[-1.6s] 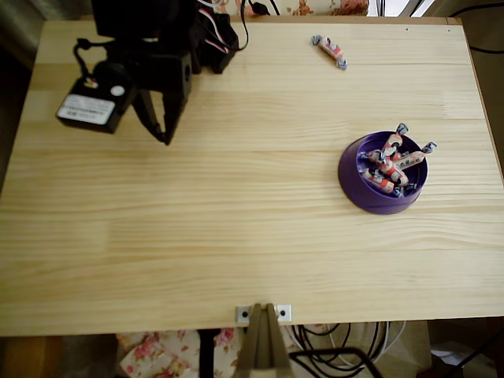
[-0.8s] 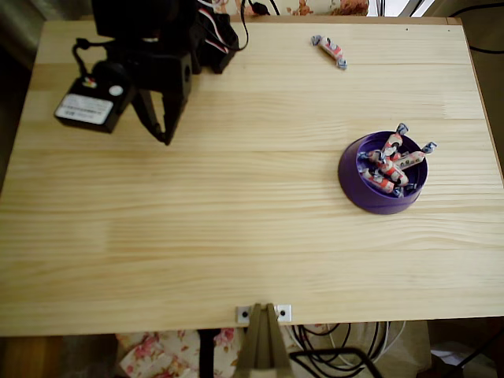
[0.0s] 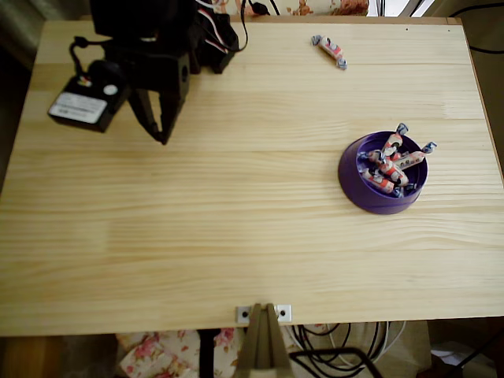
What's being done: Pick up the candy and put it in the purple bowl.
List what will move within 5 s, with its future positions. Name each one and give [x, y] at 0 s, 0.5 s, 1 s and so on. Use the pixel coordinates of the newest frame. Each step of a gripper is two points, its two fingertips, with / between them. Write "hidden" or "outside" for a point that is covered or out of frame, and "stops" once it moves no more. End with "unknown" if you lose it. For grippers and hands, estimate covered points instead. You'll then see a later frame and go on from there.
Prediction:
gripper: [165, 143]/[165, 143] [172, 126]/[172, 126] [217, 89]/[217, 89] [258, 64]/[258, 64] [289, 44]/[289, 44] [311, 39]/[311, 39] [316, 25]/[316, 25] [330, 14]/[330, 14] [357, 17]/[354, 20] [346, 30]/[336, 38] [345, 34]/[331, 47]

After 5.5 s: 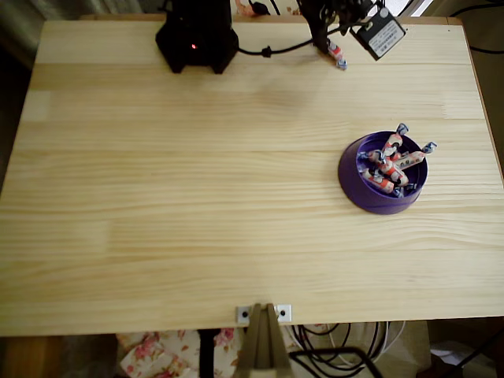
wrapped candy: [331, 51] [338, 49] [342, 46] [347, 54] [382, 86] [406, 131] [405, 159] [405, 167] stops
gripper: [344, 39]/[329, 51] [344, 44]/[335, 51] [343, 46]/[339, 49] [345, 54]/[340, 58] [385, 86]/[379, 91] [410, 145]/[404, 150] [410, 159]/[403, 164] [412, 158]/[388, 175] [332, 176]/[332, 176] [203, 180]/[203, 180] [191, 161]/[191, 161]

